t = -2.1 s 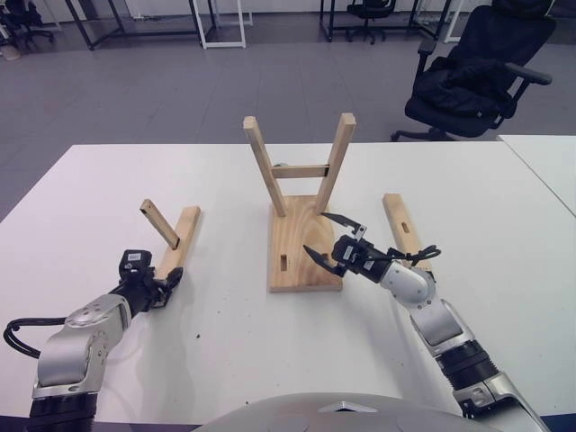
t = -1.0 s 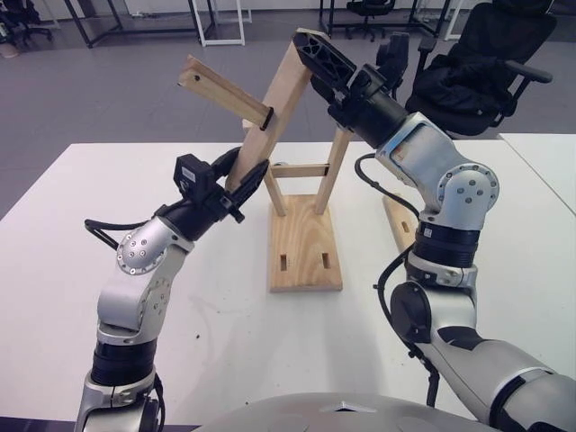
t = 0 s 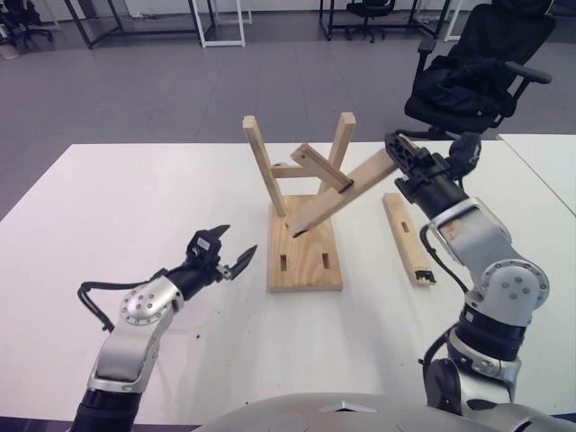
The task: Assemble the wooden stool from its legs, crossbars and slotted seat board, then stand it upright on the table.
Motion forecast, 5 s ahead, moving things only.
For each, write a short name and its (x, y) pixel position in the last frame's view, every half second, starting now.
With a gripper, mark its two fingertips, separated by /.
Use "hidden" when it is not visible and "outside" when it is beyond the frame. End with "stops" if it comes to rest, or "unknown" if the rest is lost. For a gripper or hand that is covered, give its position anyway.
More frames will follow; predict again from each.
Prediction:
slotted wooden seat board with two legs: (303, 218) (303, 218) (311, 217) (310, 216) (316, 215) (318, 212) stops
wooden leg with crossbar: (346, 183) (372, 220) (383, 212) (377, 209) (371, 211) (369, 210) stops
slotted wooden leg: (408, 238) (408, 238) (408, 238) (408, 238) (408, 238) (408, 238) (408, 238) (409, 239) (416, 241) (414, 241) (400, 203)
left gripper: (230, 225)/(257, 245) (239, 243)/(268, 261) (252, 246)/(283, 265) (238, 246)/(269, 260) (236, 246)/(267, 261) (233, 244)/(265, 258) (231, 238)/(263, 252) (229, 231)/(261, 244) (227, 226)/(260, 239) (226, 222)/(260, 235) (242, 175)/(271, 186)
right gripper: (385, 136)/(399, 133) (410, 175)/(426, 176) (417, 162)/(432, 164) (409, 157)/(427, 159) (393, 160)/(414, 166) (384, 155)/(407, 158) (383, 155)/(405, 152) (392, 199)/(416, 196) (402, 239)/(428, 237) (401, 240)/(425, 237) (388, 208)/(412, 200)

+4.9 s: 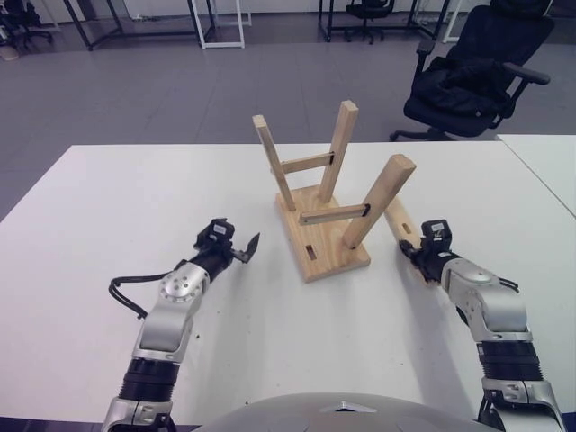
slotted wooden seat board with two legs: (317, 209) (317, 209) (317, 209) (317, 209) (315, 209) (307, 209) (300, 209) stops
wooden leg with crossbar: (368, 206) (368, 206) (368, 206) (368, 206) (365, 207) (347, 211) (333, 214) (336, 215) (339, 215) (336, 213) (335, 211)
slotted wooden leg: (412, 240) (349, 56) (315, 75) (301, 86) (252, 75) (237, 159) (224, 224) (240, 217) (257, 209) stops
left gripper: (226, 219)/(260, 232) (304, 0)/(317, 0) (286, 27)/(299, 18) (268, 31)/(280, 23) (210, 25)/(219, 19) (201, 121)/(210, 116) (194, 196)/(204, 191) (211, 184)/(228, 180) (229, 172)/(253, 170) stops
right gripper: (400, 241)/(422, 238) (339, 77)/(370, 48) (322, 107)/(345, 74) (319, 123)/(342, 88) (318, 130)/(344, 82) (327, 200)/(347, 165) (335, 254)/(351, 228) (342, 242)/(360, 215) (350, 230)/(371, 201) (309, 212)/(325, 178) (268, 195)/(278, 160)

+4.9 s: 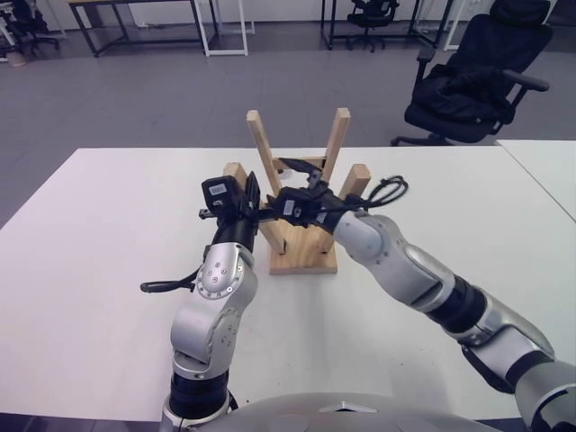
slotted wooden seat board with two legs: (301, 206) (304, 206) (305, 203) (305, 205) (302, 205) (297, 204) (288, 226) (287, 231) (289, 231) (308, 266) (314, 275)
wooden leg with crossbar: (333, 211) (339, 211) (338, 210) (340, 212) (336, 214) (329, 216) (279, 247) (271, 253) (272, 253) (242, 295) (235, 302)
slotted wooden leg: (256, 208) (264, 207) (265, 205) (265, 207) (259, 208) (249, 208) (215, 214) (209, 216) (209, 215) (219, 227) (225, 229)
left gripper: (225, 175)/(252, 171) (236, 175)/(265, 171) (234, 175)/(282, 172) (236, 123)/(281, 131) (208, 117)/(252, 125) (160, 141)/(204, 140) (136, 51)/(188, 48) (166, 118)/(207, 118) (148, 194)/(191, 189) (181, 199)/(217, 200) (177, 270)/(206, 289)
right gripper: (267, 195)/(278, 158) (271, 191)/(279, 161) (277, 178)/(289, 139) (315, 140)/(340, 117) (330, 149)/(357, 128) (328, 189)/(349, 160) (346, 74)/(382, 48) (320, 164)/(345, 148) (335, 170)/(360, 155) (348, 196)/(367, 175) (372, 261)/(394, 234)

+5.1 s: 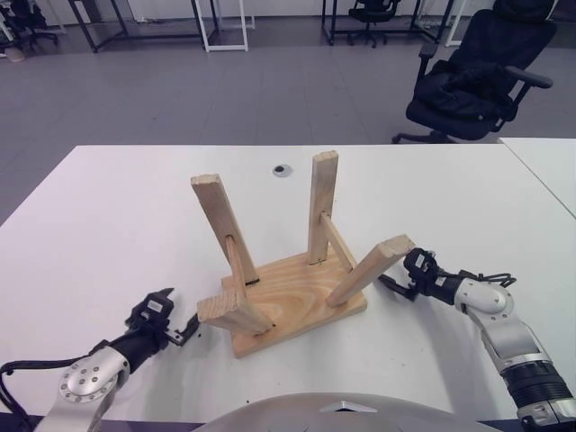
slotted wooden seat board with two legs: (314, 274) (334, 257) (333, 249) (332, 249) (334, 250) (331, 247) (327, 247) (323, 247) (321, 247) (325, 244) (303, 229)
wooden leg with crossbar: (236, 301) (260, 267) (256, 252) (257, 253) (260, 239) (260, 209) (261, 204) (262, 200) (261, 198) (252, 192) (234, 265)
slotted wooden leg: (226, 229) (258, 206) (263, 195) (263, 197) (266, 199) (269, 205) (270, 219) (270, 233) (269, 235) (260, 245) (237, 240)
left gripper: (174, 288)/(202, 311) (190, 273)/(221, 291) (194, 275)/(226, 292) (217, 282)/(248, 299) (215, 277)/(246, 294) (212, 269)/(240, 288) (223, 268)/(243, 292) (234, 266)/(246, 295) (236, 263)/(246, 281) (216, 252)/(221, 271) (192, 232)/(194, 223)
right gripper: (377, 275)/(400, 247) (378, 277)/(397, 252) (378, 283)/(399, 259) (377, 288)/(394, 262) (385, 286)/(400, 260) (388, 288)/(401, 260) (377, 288)/(391, 259) (367, 287)/(381, 258) (362, 284)/(377, 261) (408, 265)/(418, 239) (383, 208)/(390, 214)

